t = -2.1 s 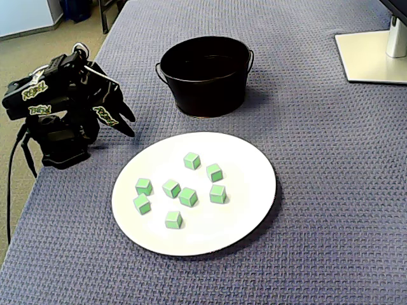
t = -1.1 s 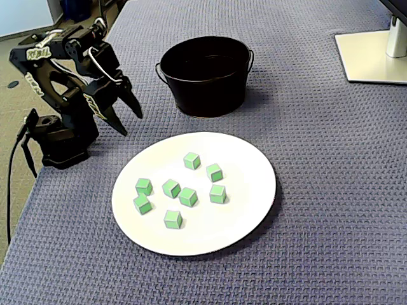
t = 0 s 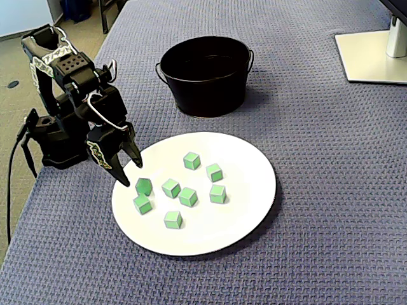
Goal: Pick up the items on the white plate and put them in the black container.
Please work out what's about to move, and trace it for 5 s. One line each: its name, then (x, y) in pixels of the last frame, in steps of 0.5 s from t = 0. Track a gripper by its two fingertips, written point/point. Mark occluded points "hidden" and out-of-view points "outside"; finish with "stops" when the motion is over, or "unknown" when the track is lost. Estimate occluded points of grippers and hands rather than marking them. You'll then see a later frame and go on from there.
green cube: (144, 187) (144, 187) (144, 186) (144, 187) (151, 118) (165, 1) (178, 41) (188, 68) hidden hidden hidden
gripper: (130, 189)/(140, 179) (135, 197)/(144, 187) (141, 200)/(151, 190) (142, 199)/(144, 197) (158, 167)/(161, 165) (169, 11)/(170, 8) (176, 47)/(177, 46) (188, 79)/(189, 78) (183, 66)/(194, 51) (167, 83)/(188, 63) (179, 140)/(197, 124)

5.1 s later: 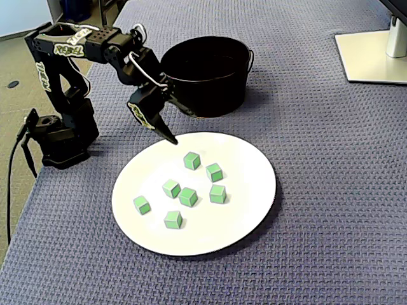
green cube: (192, 161) (192, 161) (192, 161) (191, 147) (189, 130) (188, 112) (181, 69) (181, 65) (193, 78) (198, 77) (198, 77)
gripper: (179, 147)/(196, 130) (183, 169)/(199, 153) (184, 178)/(199, 163) (187, 180)/(198, 169) (186, 180)/(188, 178) (187, 128)/(189, 126) (173, 17)/(174, 15) (184, 76)/(184, 74) (185, 77)/(192, 61) (173, 86)/(189, 66) (109, 179)/(128, 169)

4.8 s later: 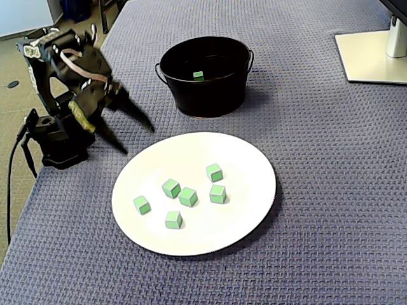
green cube: (142, 205) (142, 205) (142, 205) (142, 205) (142, 205) (137, 204) (149, 175) (174, 126) (199, 78) (211, 67) (212, 76)
gripper: (130, 153)/(150, 140) (100, 203)/(119, 195) (116, 215)/(136, 207) (130, 220)/(150, 210) (132, 219)/(150, 210) (132, 219)/(134, 218) (135, 155)/(138, 154) (186, 0)/outside (215, 46)/(216, 44) (207, 78)/(211, 71) (200, 27)/(207, 6)

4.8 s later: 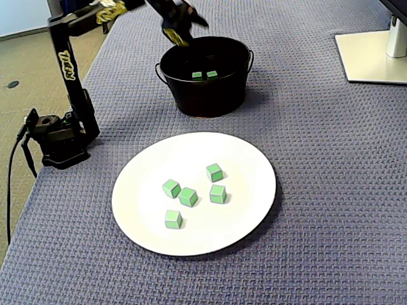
green cube: (171, 189) (171, 189) (171, 189) (171, 189) (171, 189) (171, 189) (168, 192) (168, 165) (177, 129) (188, 92) (199, 55)
gripper: (205, 59)/(212, 42) (192, 62)/(210, 37) (169, 168)/(194, 151) (158, 198)/(182, 182) (161, 206)/(184, 190) (158, 208)/(176, 196) (162, 209)/(172, 202) (166, 196)/(168, 195) (167, 20)/(168, 18) outside (203, 64)/(203, 62)

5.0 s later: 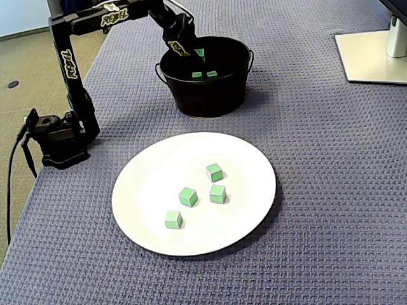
green cube: (199, 55) (195, 83) stops
green cube: (188, 197) (188, 197) (188, 197) (188, 197) (188, 197) (188, 197) (182, 195) (177, 196) (172, 41) hidden (196, 51)
gripper: (203, 64)/(203, 62) (202, 47)/(211, 30) (169, 75)/(194, 58) (177, 156)/(203, 166) (166, 175)/(190, 191) (167, 187)/(185, 199) (171, 191)/(178, 196) (169, 192)/(171, 193) (166, 65)/(168, 62) outside (202, 50)/(201, 48)

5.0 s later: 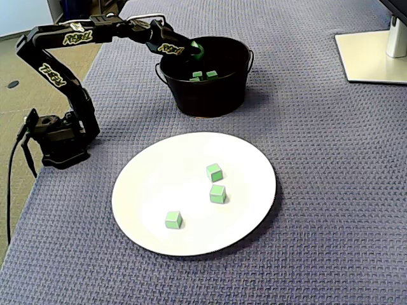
green cube: (173, 220) (173, 220) (173, 220) (173, 220) (173, 220) (173, 220) (173, 220) (173, 220) (172, 225) (175, 185) (177, 94)
gripper: (202, 50)/(201, 48) (209, 50)/(206, 38) (174, 99)/(186, 90) (141, 212)/(157, 201) (145, 224)/(159, 211) (163, 235)/(177, 221) (169, 229)/(181, 215) (172, 235)/(184, 222) (173, 240)/(177, 235) (173, 239)/(175, 237) (176, 119)/(178, 117)

